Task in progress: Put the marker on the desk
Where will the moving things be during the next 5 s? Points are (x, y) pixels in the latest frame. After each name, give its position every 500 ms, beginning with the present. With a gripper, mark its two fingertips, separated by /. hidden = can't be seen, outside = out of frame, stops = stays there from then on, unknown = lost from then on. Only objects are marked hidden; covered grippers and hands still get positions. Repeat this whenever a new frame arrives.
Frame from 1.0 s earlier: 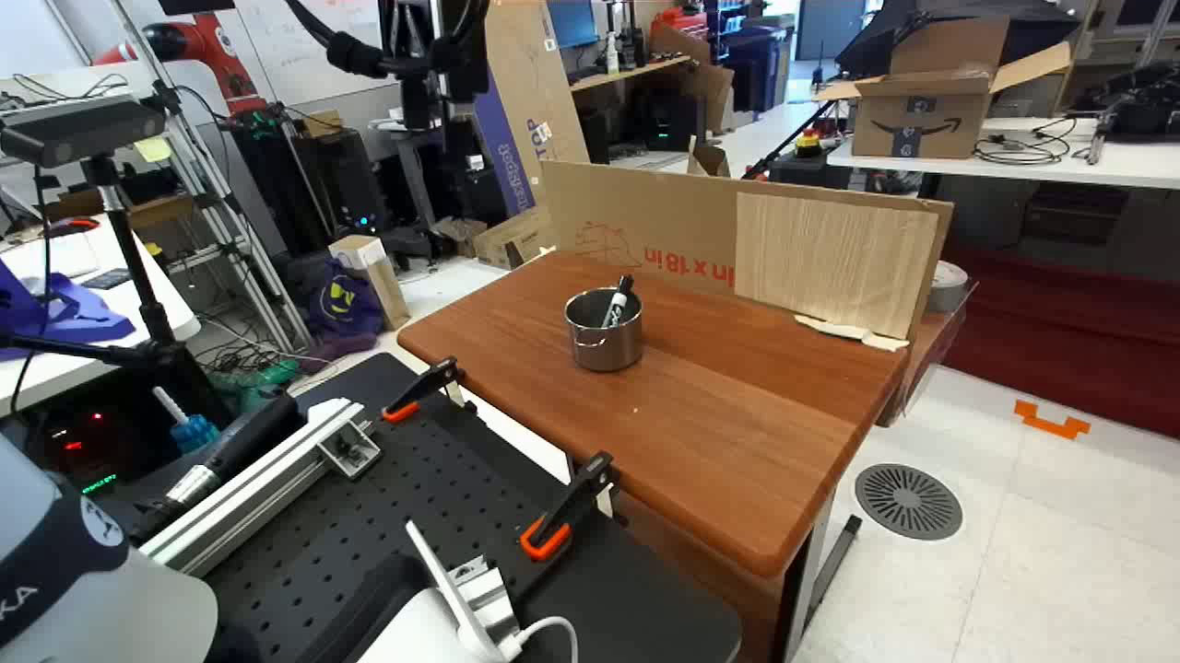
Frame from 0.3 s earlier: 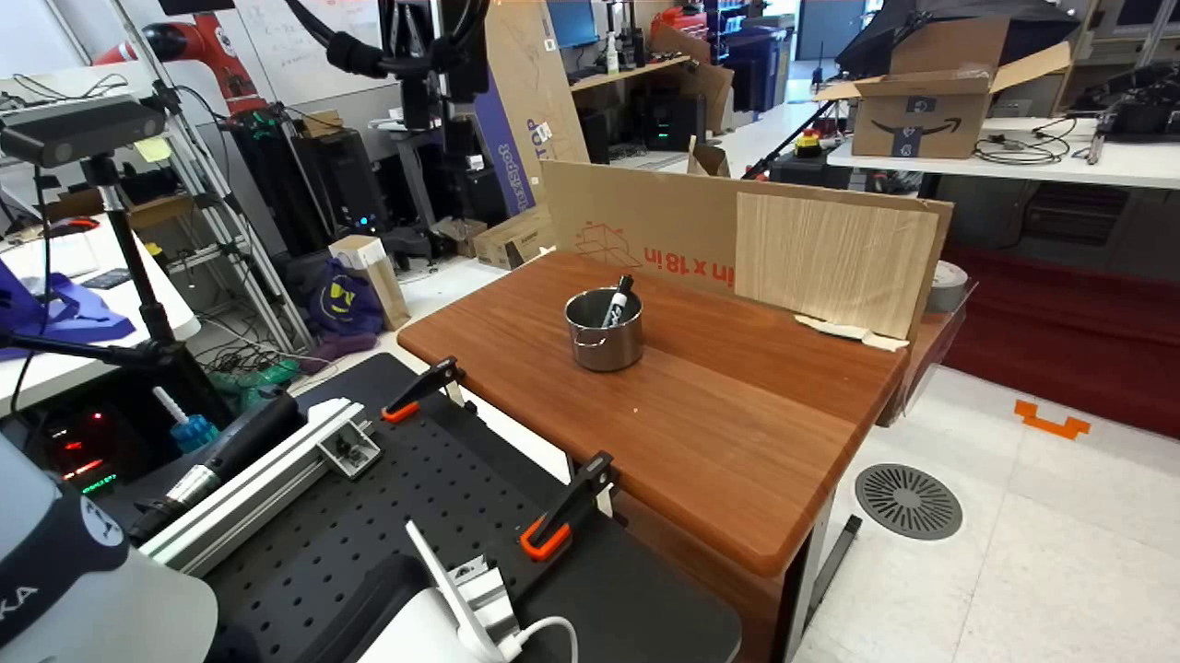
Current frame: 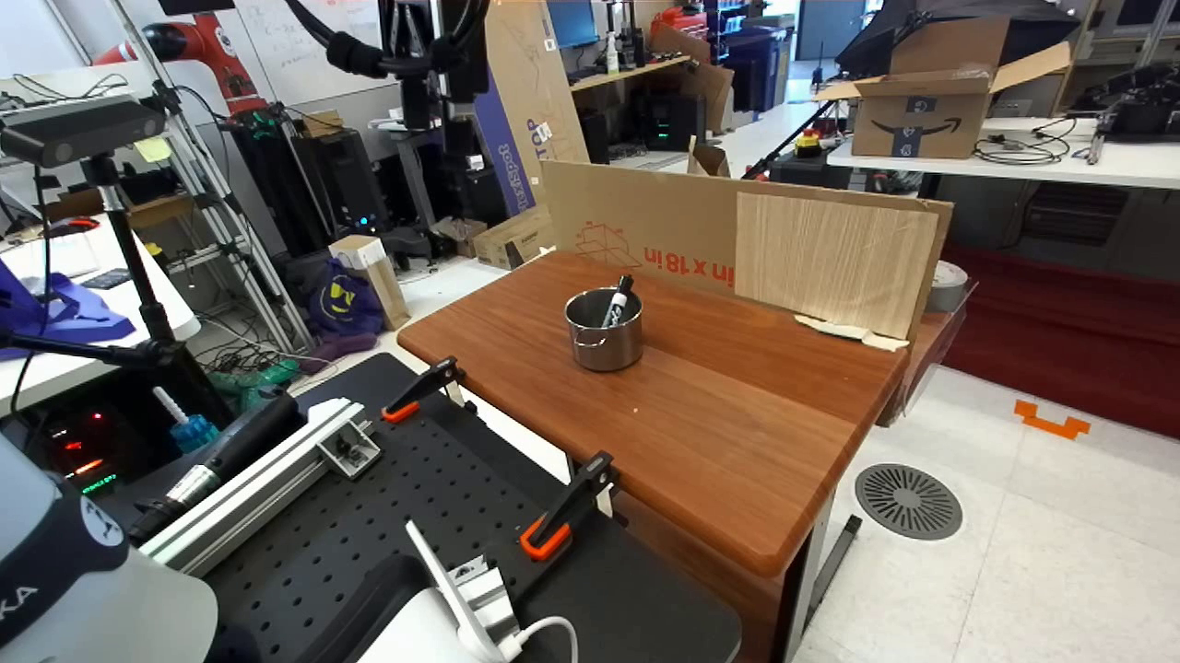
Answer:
gripper: (459, 153)/(421, 131) (459, 153)/(421, 131) (459, 153)/(421, 131) (506, 174)/(464, 153) (570, 218)/(523, 197) (606, 252)/(559, 231) (629, 276)/(580, 256) (645, 288)/(594, 269) (652, 296)/(606, 280) (642, 297)/(626, 292) (653, 287)/(641, 283)

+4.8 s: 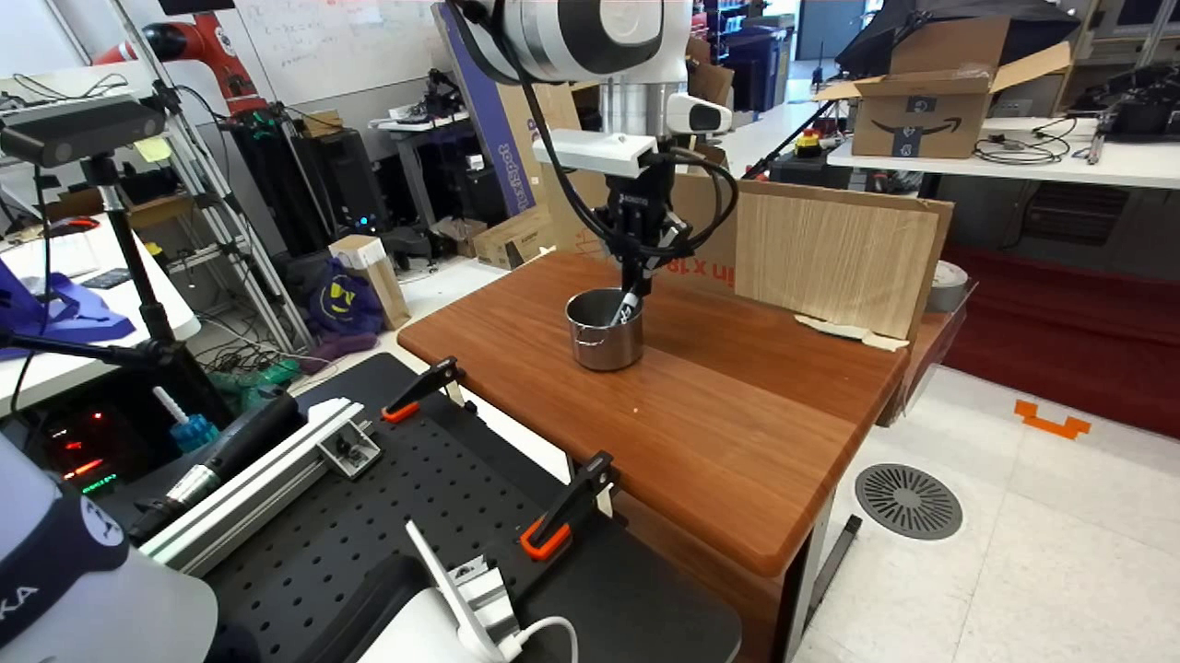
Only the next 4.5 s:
black and white marker: (621, 317) (642, 286) (667, 238) (682, 268) (699, 299) (721, 331) (730, 347) (737, 358) stops
gripper: (644, 295)/(632, 291) (671, 260)/(659, 255) (703, 211)/(691, 203) (706, 238)/(695, 229) (736, 280)/(725, 271) (758, 317)/(748, 307) (767, 339)/(759, 328) (778, 364)/(771, 353) (790, 368)/(772, 343) (800, 368)/(765, 320)

